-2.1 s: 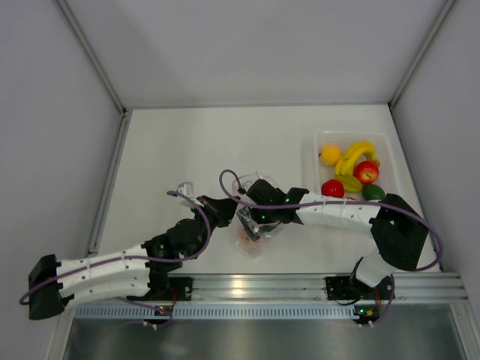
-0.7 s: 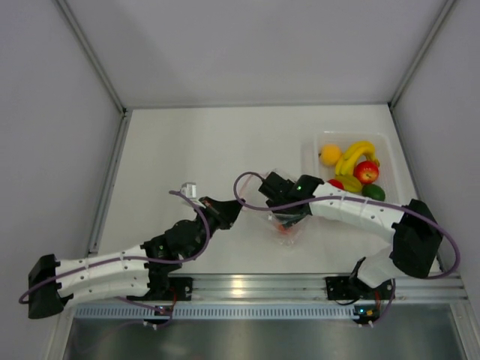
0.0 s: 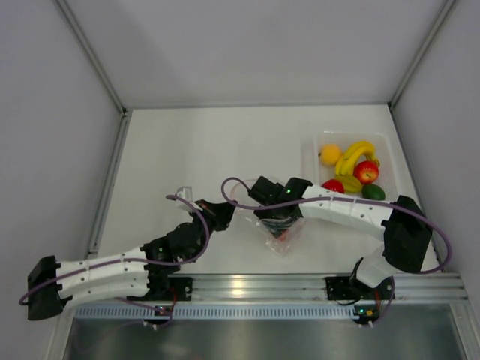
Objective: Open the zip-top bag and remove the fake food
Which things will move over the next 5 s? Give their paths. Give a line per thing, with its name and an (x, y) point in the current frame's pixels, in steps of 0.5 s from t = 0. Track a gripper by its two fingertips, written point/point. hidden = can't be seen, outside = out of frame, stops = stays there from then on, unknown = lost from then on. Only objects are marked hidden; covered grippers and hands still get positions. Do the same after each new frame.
clear zip-top bag: (271, 215) (266, 219) (263, 219) (259, 218) (256, 216) (260, 211) (264, 201) (271, 190) (273, 185) (270, 180) (270, 176)
fake peach: (280, 232) (275, 235) (270, 236) (266, 235) (262, 233) hidden hidden hidden hidden hidden hidden
robot's left gripper: (235, 201)/(235, 201) (234, 200)/(234, 200) (232, 201)/(232, 201) (232, 201)/(232, 201) (232, 201)/(232, 201) (233, 201)/(233, 201) (246, 202)/(246, 202) (254, 202)/(254, 202) (244, 198)/(244, 198) (248, 193)/(248, 193) (254, 198)/(254, 198)
robot's right gripper: (277, 234)/(287, 224) (271, 241)/(283, 229) (267, 245)/(281, 230) (256, 240)/(270, 225) (251, 237)/(263, 225) (255, 227)/(268, 217) (265, 216)/(279, 205) (269, 205)/(284, 195) (272, 205)/(288, 195) (265, 197)/(281, 187) (261, 193)/(277, 185)

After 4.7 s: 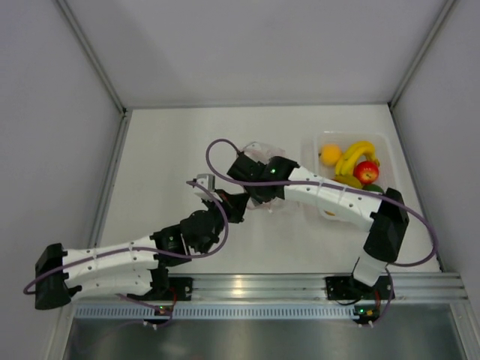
clear zip-top bag: (269, 178) (271, 175) (274, 174) (277, 175) (279, 178) (278, 185) (276, 189) (273, 192) (270, 200) (268, 207) (267, 207)
robot's left gripper: (248, 194)/(248, 194) (256, 200)/(256, 200) (245, 198)/(245, 198) (244, 186)/(244, 186) (242, 185)/(242, 185) (233, 180)/(233, 180) (247, 180)/(247, 180) (236, 173)/(236, 173) (240, 169)/(240, 169) (237, 170)/(237, 170) (245, 173)/(245, 173)
robot's right gripper: (262, 196)/(279, 187) (262, 193)/(279, 185) (270, 197)/(287, 189) (261, 201)/(277, 192) (261, 201)/(277, 190) (260, 220)/(274, 208) (257, 215)/(271, 203) (254, 224)/(265, 210) (248, 228)/(258, 212) (250, 203)/(264, 190) (257, 184)/(275, 174)

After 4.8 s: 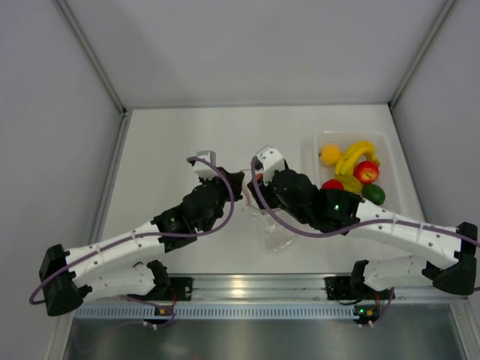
clear zip-top bag: (267, 211) (268, 202) (269, 193) (266, 183) (236, 170) (210, 164) (206, 161) (200, 153) (196, 157) (196, 159) (198, 160)
fake peach: (262, 182) (264, 173) (267, 164) (282, 153) (340, 160) (358, 189) (355, 194) stops
robot's left gripper: (241, 173)/(241, 173) (250, 174)/(250, 174) (245, 173)/(245, 173) (236, 166)/(236, 166) (210, 157)/(210, 157) (192, 143)/(192, 143) (188, 146)/(188, 146) (181, 129)/(181, 129) (198, 130)/(198, 130) (226, 146)/(226, 146) (225, 136)/(245, 137)
robot's right gripper: (254, 192)/(270, 180) (253, 177)/(272, 168) (249, 174)/(267, 166) (274, 155)/(293, 151) (344, 165)/(362, 170) (354, 191)/(372, 197) (351, 188)/(379, 198) (333, 173)/(359, 180) stops

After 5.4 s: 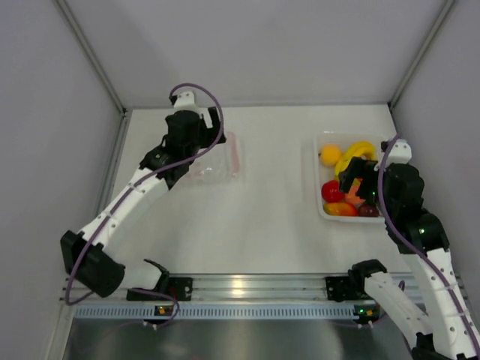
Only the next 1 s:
robot's left gripper: (194, 132)/(221, 127) (156, 166)/(186, 162) (138, 187)/(169, 186)
robot's right gripper: (341, 173)/(371, 176) (355, 180)/(388, 183) (366, 188)/(401, 190)

